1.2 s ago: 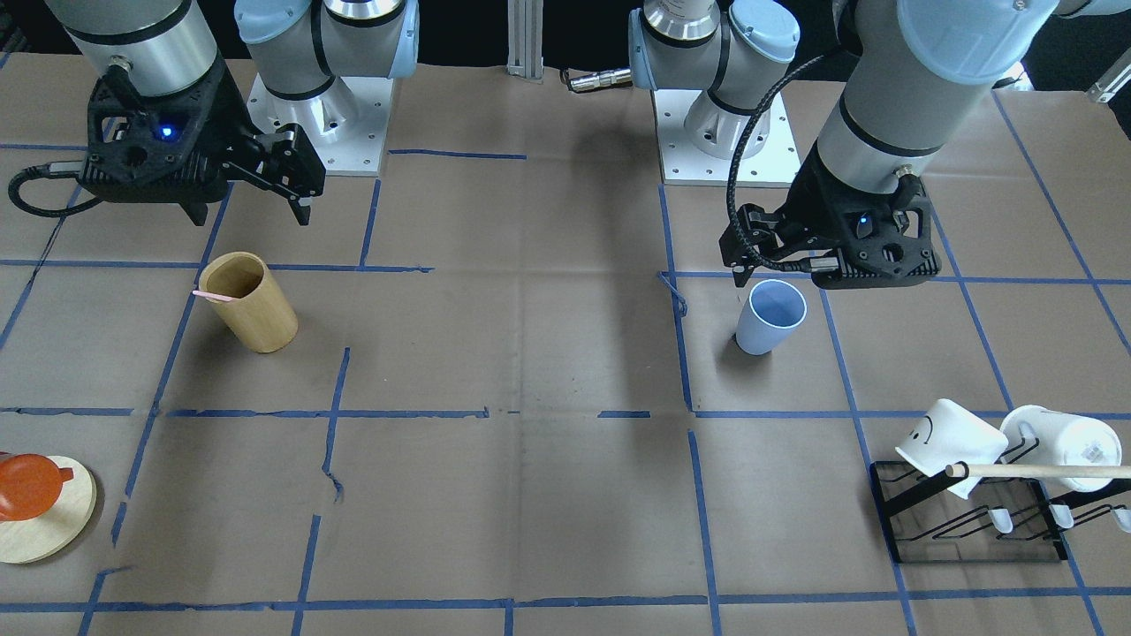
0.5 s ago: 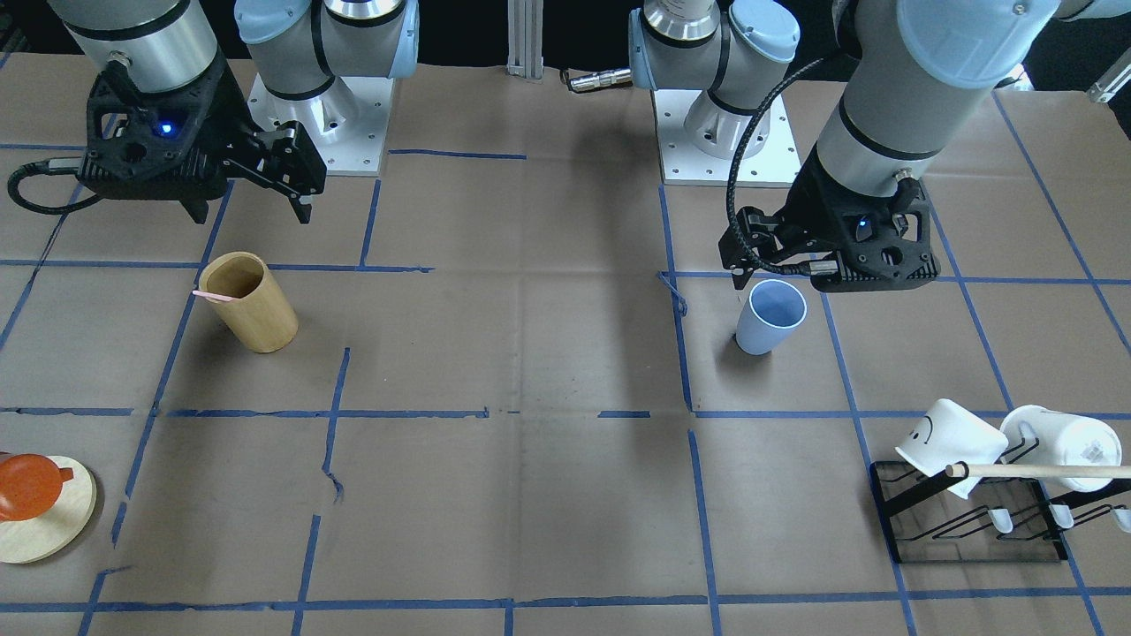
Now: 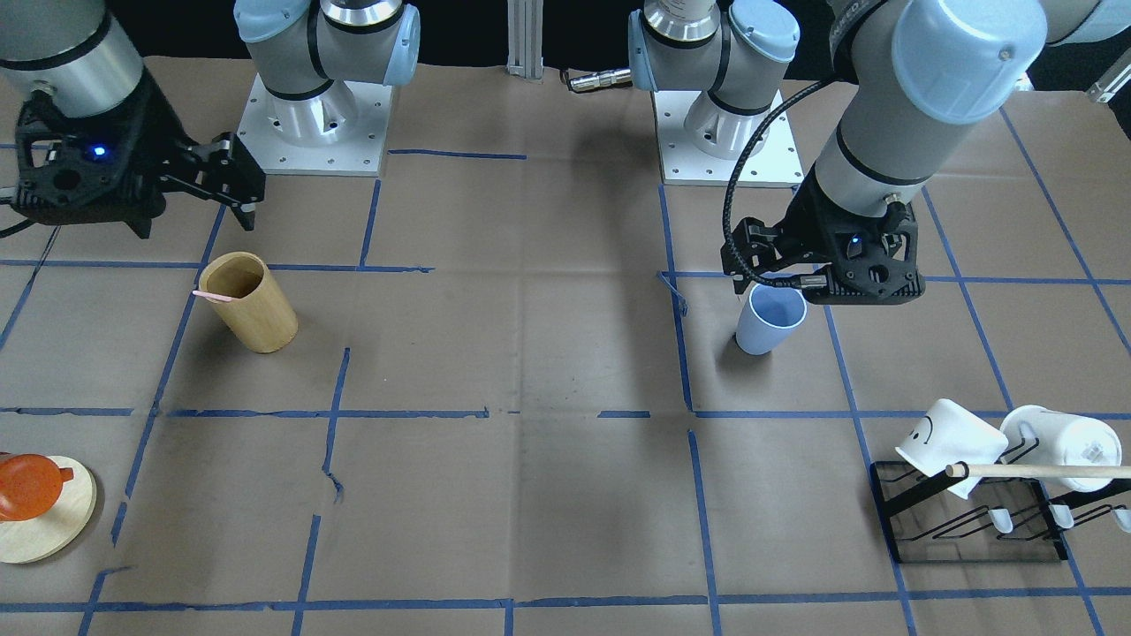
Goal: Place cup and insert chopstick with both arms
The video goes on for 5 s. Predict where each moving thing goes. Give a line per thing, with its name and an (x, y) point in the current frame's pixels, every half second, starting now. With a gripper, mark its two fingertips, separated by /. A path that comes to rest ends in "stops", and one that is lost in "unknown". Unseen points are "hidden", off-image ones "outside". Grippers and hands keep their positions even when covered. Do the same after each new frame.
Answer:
light blue cup: (771, 316) (771, 316) (771, 316) (770, 317) (770, 322) (769, 326) (720, 349) (662, 376) (615, 392) (582, 395) (550, 397)
pink chopstick: (228, 299) (228, 299) (228, 299) (228, 299) (228, 299) (228, 299) (209, 279) (186, 255) (188, 238) (223, 229) (258, 220)
robot's left gripper: (822, 285)/(741, 286) (798, 303)/(726, 301) (781, 315)/(717, 313) (779, 308)/(720, 307) (759, 311)/(733, 310) (749, 318)/(746, 318) (718, 350)/(715, 351) (643, 376)/(640, 377) (581, 394)/(577, 395) (529, 404)/(525, 406) (510, 402)/(506, 403)
robot's right gripper: (254, 218)/(159, 223) (206, 220)/(118, 227) (229, 268)/(147, 274) (252, 291)/(175, 295) (252, 294)/(179, 297) (227, 302)/(209, 302) (207, 302)/(202, 303) (158, 267)/(152, 267) (136, 241)/(130, 241) (172, 235)/(165, 235) (235, 227)/(228, 227)

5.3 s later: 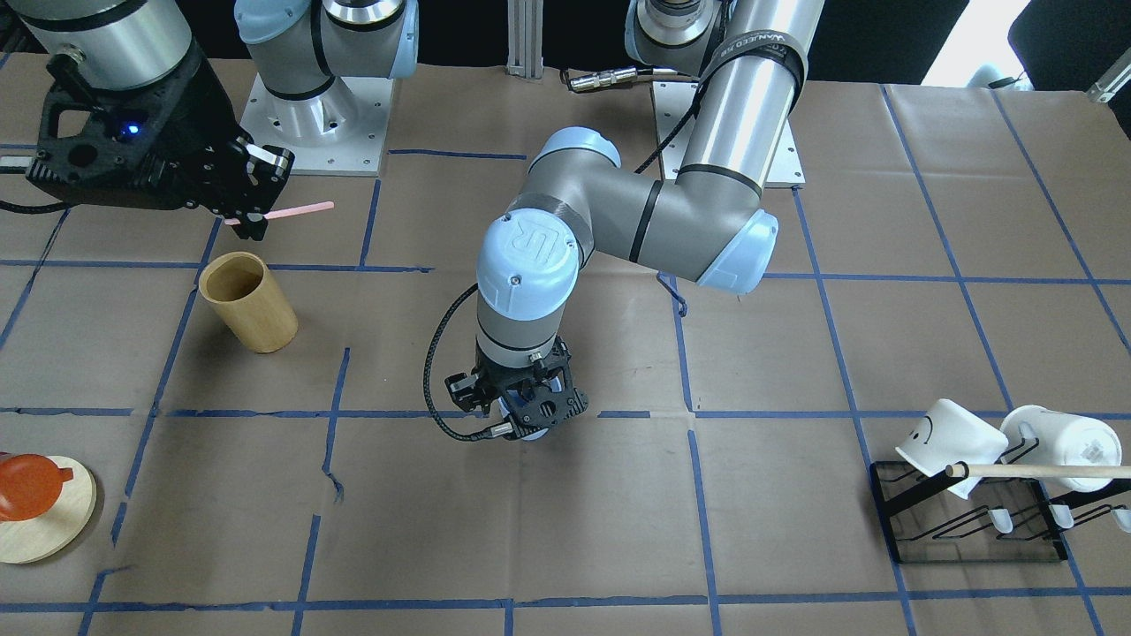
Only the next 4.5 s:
pink chopstick: (281, 214) (279, 229) (277, 240) hidden hidden hidden hidden hidden hidden (525, 417)
robot's left gripper: (520, 393)/(493, 404) (574, 365)/(504, 386) (664, 300)/(586, 311) (742, 301)/(663, 307) (769, 303)/(689, 305) (779, 300)/(698, 303) stops
robot's right gripper: (264, 231)/(257, 230) (263, 243)/(257, 242) (259, 266)/(252, 266) (327, 334)/(321, 333) (462, 389)/(455, 388) (506, 412)/(500, 410) (502, 430)/(497, 429) (513, 429)/(498, 426) (528, 389)/(447, 380) (385, 280)/(292, 276)

